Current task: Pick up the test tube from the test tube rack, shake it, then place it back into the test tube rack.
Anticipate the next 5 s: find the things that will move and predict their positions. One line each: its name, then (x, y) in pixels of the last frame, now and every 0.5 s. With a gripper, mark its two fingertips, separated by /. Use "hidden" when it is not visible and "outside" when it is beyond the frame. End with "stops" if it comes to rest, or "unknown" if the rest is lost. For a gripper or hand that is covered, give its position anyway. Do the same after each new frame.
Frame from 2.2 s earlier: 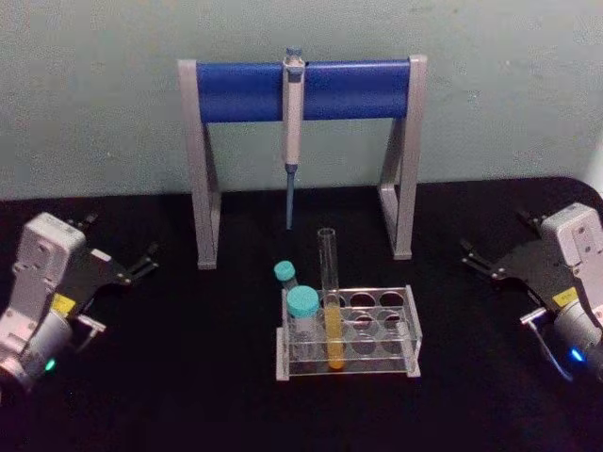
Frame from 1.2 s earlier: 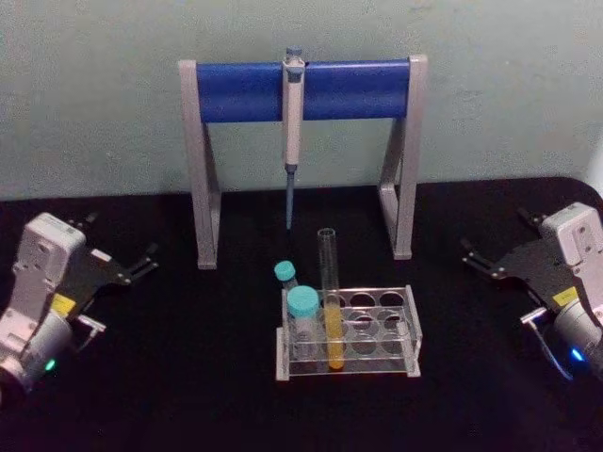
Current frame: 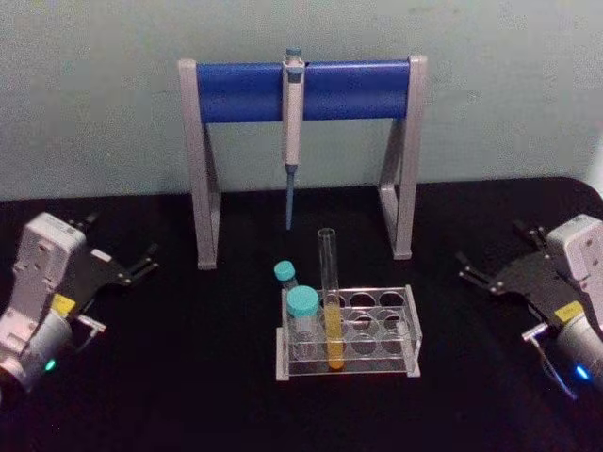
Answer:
robot's right gripper: (463, 255)/(517, 224) (427, 281)/(477, 246) (363, 299)/(404, 259) (329, 291)/(368, 254) (311, 280)/(348, 244) (306, 282)/(342, 245) (307, 281)/(342, 245) (314, 272)/(334, 252) (322, 267)/(330, 258) (322, 267)/(330, 258) (327, 262)/(336, 253)

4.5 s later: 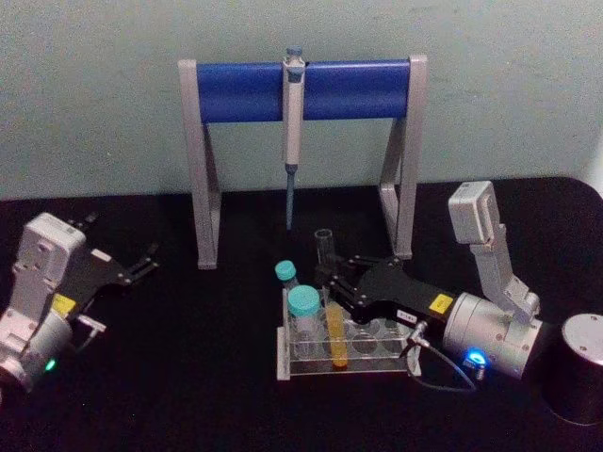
glass test tube with orange liquid: (332, 298) (334, 291) (346, 273) (351, 231) (366, 210) (386, 219) (349, 236) (372, 213) (395, 209) (376, 241) (360, 243)
robot's right gripper: (322, 267)/(330, 258) (327, 262)/(336, 253) (343, 245)/(353, 234) (350, 199)/(361, 189) (362, 182)/(373, 173) (394, 199)/(405, 190) (347, 208)/(357, 198) (365, 172)/(376, 163) (393, 185)/(405, 175) (370, 224)/(381, 213) (347, 198)/(357, 188)

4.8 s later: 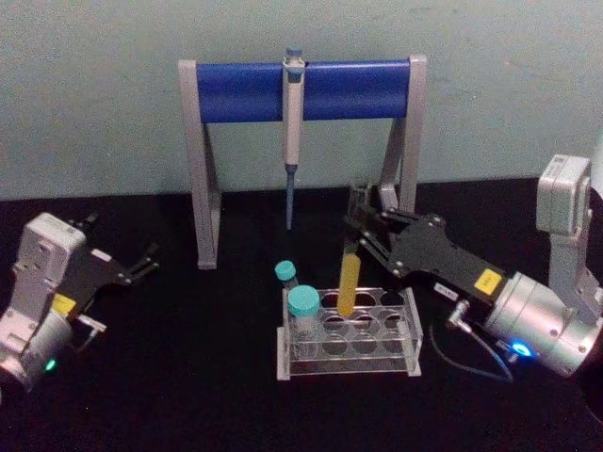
glass test tube with orange liquid: (352, 249) (371, 236) (389, 223) (387, 229) (364, 233) (367, 202) (373, 198) (374, 200) (369, 211) (362, 223) (355, 255)
robot's right gripper: (349, 216)/(359, 206) (353, 179)/(364, 169) (380, 174)/(391, 165) (392, 207)/(403, 197) (354, 209)/(364, 198) (367, 173)/(379, 165) (375, 170)/(387, 162) (374, 173)/(386, 165) (374, 176)/(386, 168) (362, 198)/(372, 188) (354, 230)/(363, 219)

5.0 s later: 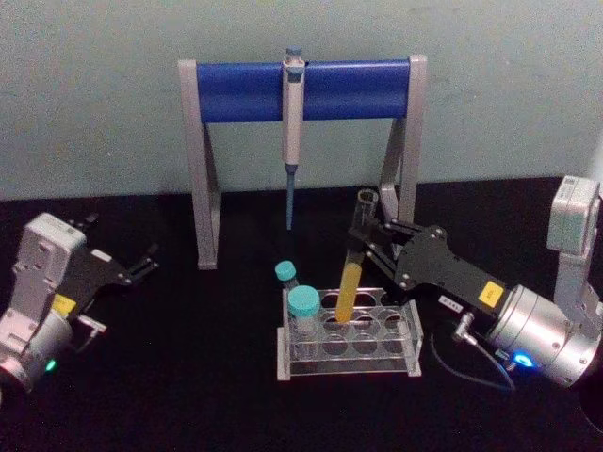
glass test tube with orange liquid: (355, 255) (347, 267) (340, 282) (339, 291) (338, 299) stops
robot's right gripper: (354, 230)/(363, 219) (345, 242)/(354, 231) (337, 258)/(346, 247) (334, 269)/(343, 258) (333, 277)/(342, 267) (333, 277)/(342, 267) (324, 283)/(347, 259) (317, 293)/(355, 252) (321, 277)/(361, 234) (398, 205)/(455, 169) (435, 252)/(494, 229)

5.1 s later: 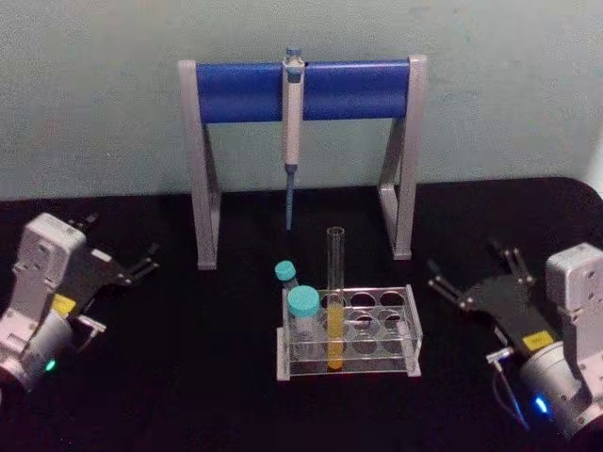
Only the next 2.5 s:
robot's right gripper: (434, 264)/(492, 243) (434, 295)/(489, 277) (432, 301)/(487, 283) stops

